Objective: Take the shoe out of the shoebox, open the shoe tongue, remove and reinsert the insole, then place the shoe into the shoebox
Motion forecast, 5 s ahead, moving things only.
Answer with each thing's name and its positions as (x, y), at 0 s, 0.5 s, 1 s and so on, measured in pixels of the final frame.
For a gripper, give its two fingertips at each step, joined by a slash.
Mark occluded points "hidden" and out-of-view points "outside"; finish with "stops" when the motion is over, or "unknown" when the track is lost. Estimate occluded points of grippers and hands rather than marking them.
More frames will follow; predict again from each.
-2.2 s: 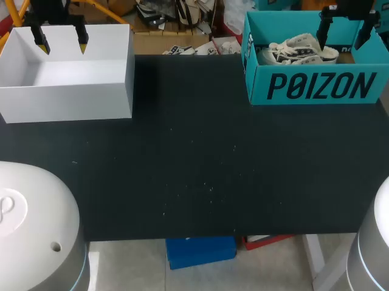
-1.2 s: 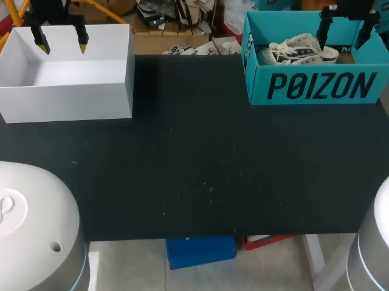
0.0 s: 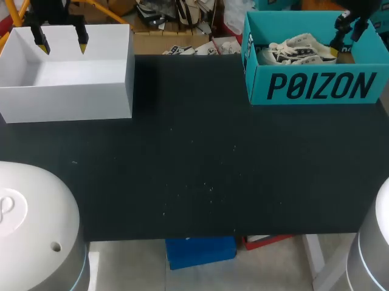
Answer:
black and white canvas sneaker: (309, 69) (309, 69) (309, 69) (309, 69) (309, 69) (309, 69) (309, 70) (310, 70) (314, 66) (322, 52) (317, 43)
robot's right gripper: (334, 56)/(352, 42) (334, 55)/(337, 36) (332, 50)/(325, 35) (317, 50)/(312, 41) (313, 57)/(309, 49) (307, 68)/(303, 62) (304, 76)/(301, 71) (301, 76)/(301, 76) (306, 65)/(306, 65) (319, 47)/(318, 47) (315, 31)/(315, 31)

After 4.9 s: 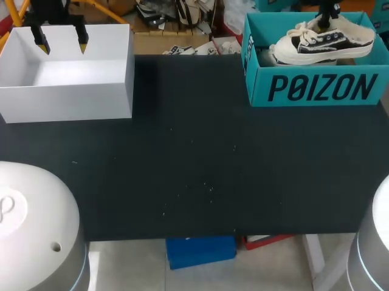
black and white canvas sneaker: (324, 42) (291, 45) (243, 79) (210, 115) (191, 139) (189, 146) (187, 152) stops
robot's right gripper: (319, 34)/(319, 34) (289, 33)/(289, 32) (237, 68)/(237, 67) (197, 107)/(197, 106) (184, 135)/(183, 134) (183, 143)/(183, 143) (182, 139)/(180, 123) (193, 129)/(189, 107) (205, 132)/(200, 109) stops

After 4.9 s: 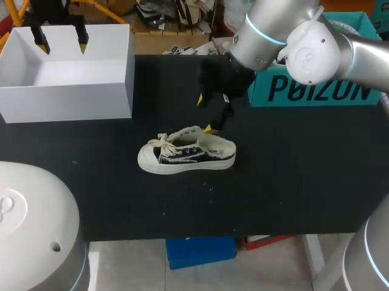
robot's right gripper: (205, 133)/(200, 109) (203, 129)/(199, 105) (215, 144)/(212, 119) (217, 158)/(215, 135) (216, 166)/(215, 144) (216, 166)/(215, 143) (217, 161)/(217, 138) (220, 161)/(221, 138) (217, 165)/(218, 142) (217, 168)/(218, 146) (215, 166)/(216, 146)

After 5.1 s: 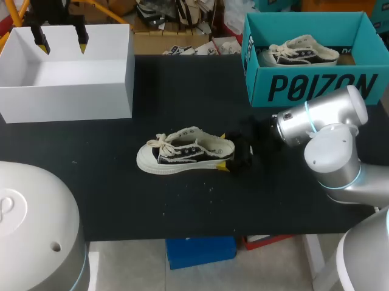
robot's left gripper: (50, 52)/(81, 52) (50, 52)/(81, 52) (62, 57)/(95, 60) (89, 74)/(122, 79) (93, 77)/(125, 83) (130, 102)/(162, 111) (156, 119)/(187, 129) (171, 134)/(201, 144) (174, 140)/(201, 150) (177, 142)/(194, 148) (185, 145)/(185, 145)

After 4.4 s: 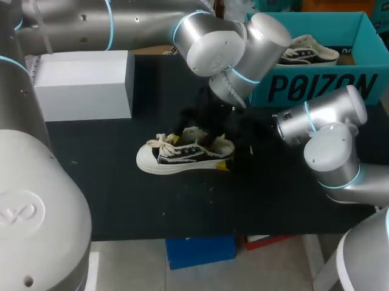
robot's left gripper: (174, 141)/(195, 149) (184, 145)/(186, 146) (186, 138)/(187, 138) (176, 126)/(177, 126) (162, 130)/(163, 130) (153, 133)/(154, 133) (146, 137)/(147, 138) (140, 134)/(154, 137) (144, 111)/(164, 122) (171, 117)/(172, 118) (175, 117)/(175, 117)

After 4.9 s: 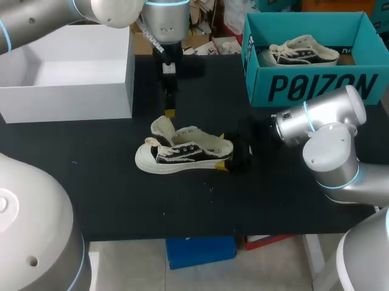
robot's left gripper: (172, 118)/(172, 118) (188, 116)/(188, 116) (184, 116)/(184, 116) (185, 129)/(185, 129) (186, 135)/(186, 135) (188, 135)/(188, 135) (193, 147)/(193, 147) (195, 159)/(195, 159) (196, 165)/(196, 165) (196, 163)/(196, 166) (194, 161)/(195, 166)

